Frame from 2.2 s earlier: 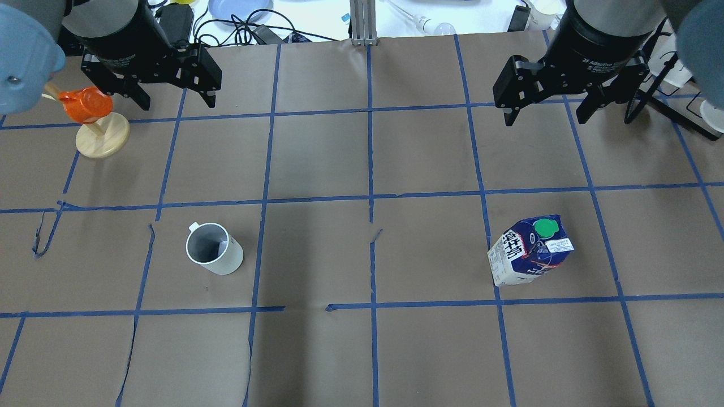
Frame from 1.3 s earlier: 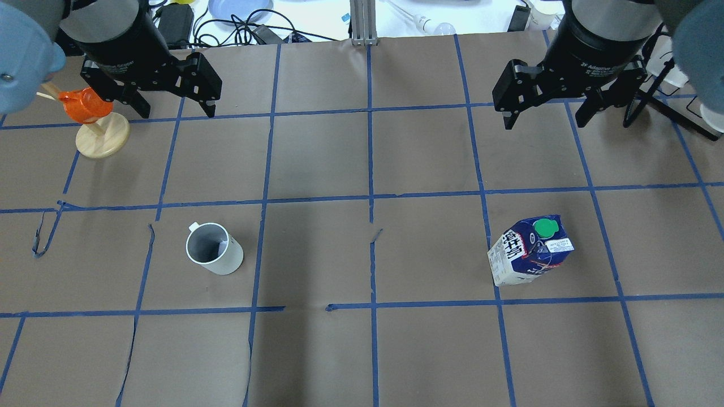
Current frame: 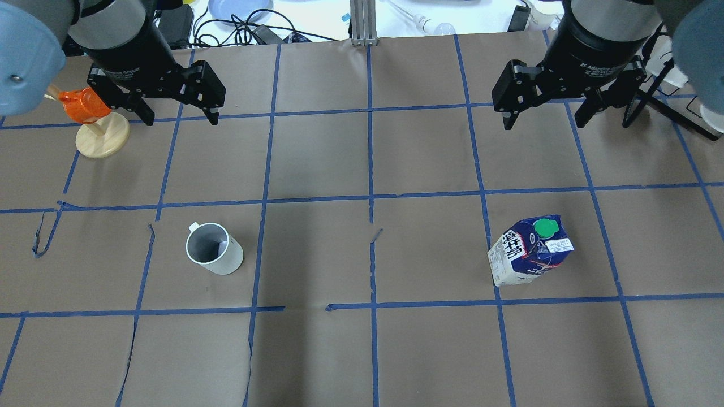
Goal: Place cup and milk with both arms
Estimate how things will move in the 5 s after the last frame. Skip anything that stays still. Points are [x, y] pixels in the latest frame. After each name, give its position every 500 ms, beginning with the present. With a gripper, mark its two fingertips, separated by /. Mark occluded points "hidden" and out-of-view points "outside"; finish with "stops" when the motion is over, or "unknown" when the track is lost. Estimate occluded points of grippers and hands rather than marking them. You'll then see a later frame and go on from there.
white mug: [214, 249] [214, 249] [214, 249] [214, 249] [214, 249] [223, 247] [260, 238] [309, 237] [349, 240] [365, 237] [365, 237]
robot's left gripper: [154, 121]/[213, 119] [153, 121]/[212, 119] [149, 144]/[204, 143] [152, 215]/[197, 213] [169, 248]/[210, 247] [185, 250]/[205, 250] [207, 230]/[209, 229] [289, 242]/[291, 242] [335, 244]/[337, 243] [347, 242]/[354, 239] [324, 202]/[360, 191]
robot's right gripper: [506, 126]/[570, 125] [506, 126]/[570, 125] [506, 126]/[570, 125] [506, 127]/[571, 126] [506, 127]/[571, 126] [506, 127]/[571, 126] [506, 127]/[570, 126] [507, 129]/[571, 128] [511, 156]/[568, 155] [512, 202]/[564, 199] [517, 226]/[567, 222]

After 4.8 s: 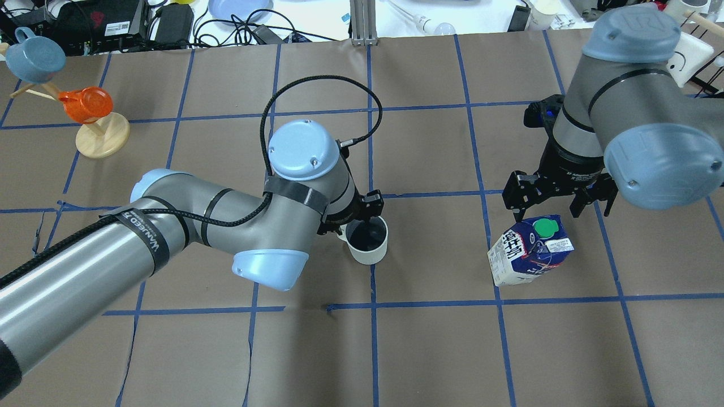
blue and white milk carton: [529, 250] [529, 250] [532, 250] [533, 237] [507, 209] [456, 216] [433, 224] [424, 228] stops
robot's left gripper: [343, 229]/[361, 222] [280, 173]/[321, 165] [181, 141]/[231, 138] [158, 131]/[212, 128] [144, 127]/[202, 126] stops
robot's right gripper: [515, 218]/[567, 214] [516, 235]/[565, 231] [521, 242]/[554, 239] [525, 234]/[548, 232] [504, 196]/[527, 196] [444, 205]/[467, 206] [410, 221]/[433, 221] [404, 226]/[429, 226] [397, 208]/[447, 208] [406, 159]/[465, 158] [435, 132]/[498, 131]

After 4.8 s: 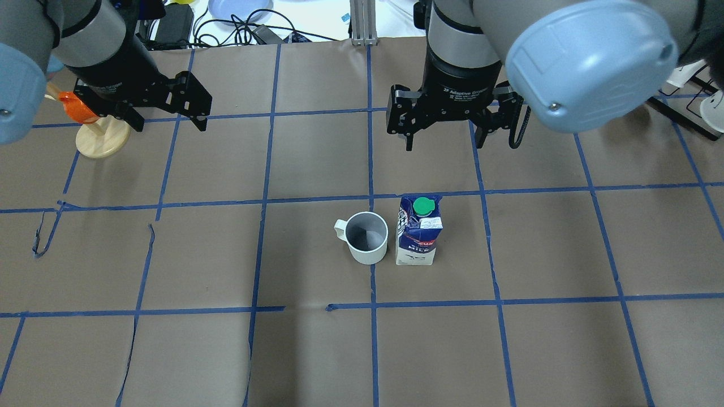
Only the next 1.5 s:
robot's right gripper: [412, 146]/[474, 145] [470, 115]/[534, 116] [484, 110]/[548, 112] [483, 110]/[548, 112]

